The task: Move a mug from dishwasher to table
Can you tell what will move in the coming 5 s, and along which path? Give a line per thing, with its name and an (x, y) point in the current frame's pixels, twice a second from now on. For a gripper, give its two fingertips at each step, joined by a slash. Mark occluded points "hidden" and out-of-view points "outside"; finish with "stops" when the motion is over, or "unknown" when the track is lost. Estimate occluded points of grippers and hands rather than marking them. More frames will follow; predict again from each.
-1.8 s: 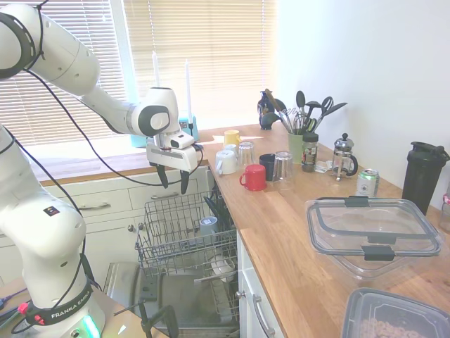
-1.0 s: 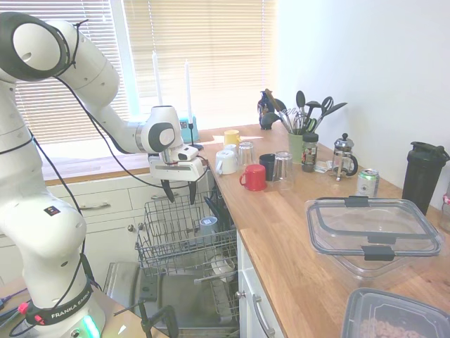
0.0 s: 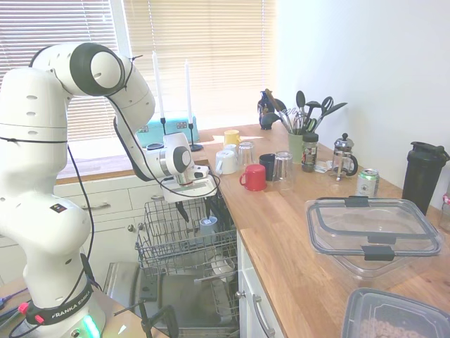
gripper: (208, 216)/(189, 219) (210, 218)/(191, 223) (210, 225)/(192, 231) (215, 229)/(197, 235) (215, 230)/(197, 234) (216, 230)/(198, 234) (216, 231)/(198, 237) (215, 237)/(197, 243) (214, 237)/(197, 243) (210, 241)/(200, 244) (210, 243)/(208, 243)

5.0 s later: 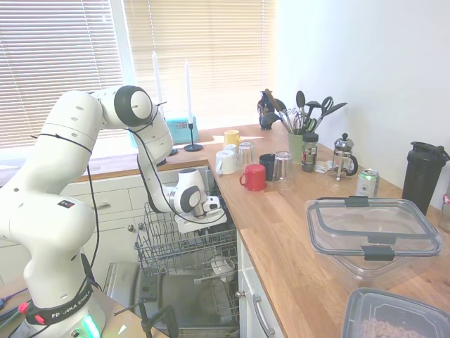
blue-grey mug: (206, 228) (202, 225) (190, 217) (181, 208) (181, 198) (181, 187) (192, 184) (205, 183) (210, 180) (214, 177) (217, 174)
gripper: (210, 243)/(208, 243) (208, 239)/(206, 240) (197, 227)/(195, 228) (183, 216)/(181, 217) (178, 197)/(176, 198) (182, 175)/(180, 176) (196, 171)/(194, 172) (212, 171)/(209, 171) (220, 167)/(218, 167) (222, 166)/(220, 166) (228, 163)/(226, 163)

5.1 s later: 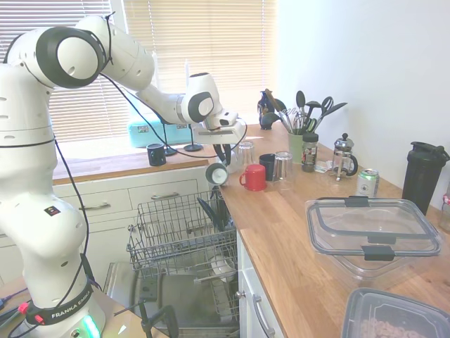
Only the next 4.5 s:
blue-grey mug: (217, 174) (218, 172) (219, 170) (222, 169) (226, 169) (231, 170) stops
gripper: (229, 163)/(227, 162) (231, 161)/(229, 161) (231, 160)/(229, 160) (233, 158)/(231, 158) (239, 161)/(237, 161) (245, 161)/(243, 162) (246, 162)/(244, 162) (246, 160)/(243, 161) (249, 152)/(239, 152) (236, 136)/(220, 137)

